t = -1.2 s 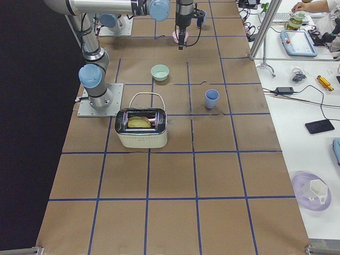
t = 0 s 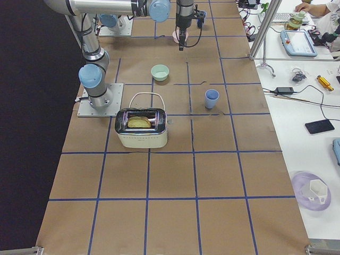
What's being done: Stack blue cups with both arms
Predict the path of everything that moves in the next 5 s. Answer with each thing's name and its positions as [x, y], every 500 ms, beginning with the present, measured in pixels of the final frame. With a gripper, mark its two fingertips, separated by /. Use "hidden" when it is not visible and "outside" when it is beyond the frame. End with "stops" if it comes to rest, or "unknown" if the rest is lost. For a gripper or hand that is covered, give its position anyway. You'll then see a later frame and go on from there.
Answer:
blue cup: [211, 99] [211, 99] [211, 99] [211, 99] [211, 99] [211, 99] [210, 95] [208, 87] [206, 79] [205, 68] [206, 53]
blue cup: [201, 18] hidden [201, 18] [201, 18] [201, 18] [204, 20] [208, 26] [207, 36] [207, 46] [207, 52] hidden
right gripper: [181, 50]/[181, 48] [199, 67]/[198, 64] [214, 82]/[213, 78] [219, 94]/[218, 89] [217, 103]/[215, 97] [214, 106]/[213, 101] [211, 100]/[211, 98] [209, 91]/[209, 89] [208, 82]/[208, 80] [207, 70]/[207, 68] [207, 55]/[207, 53]
left gripper: outside outside [201, 18]/[201, 15] [202, 18]/[202, 16] [202, 20]/[202, 17] [205, 22]/[205, 20] [209, 28]/[209, 26] [208, 36]/[208, 33] [208, 44]/[208, 41] [207, 49]/[207, 46] outside

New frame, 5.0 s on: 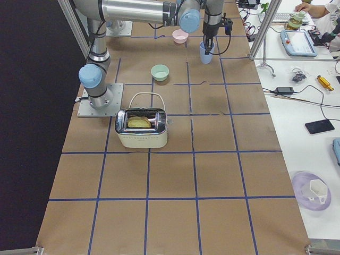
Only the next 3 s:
blue cup: [206, 53] [207, 47] [209, 42] [209, 39] [207, 43] stops
right gripper: [207, 54]/[207, 52] [208, 49]/[208, 47] [209, 44]/[209, 42] [209, 41]/[209, 39] [206, 44]/[206, 42] [207, 39]/[207, 37] [207, 36]/[207, 33]

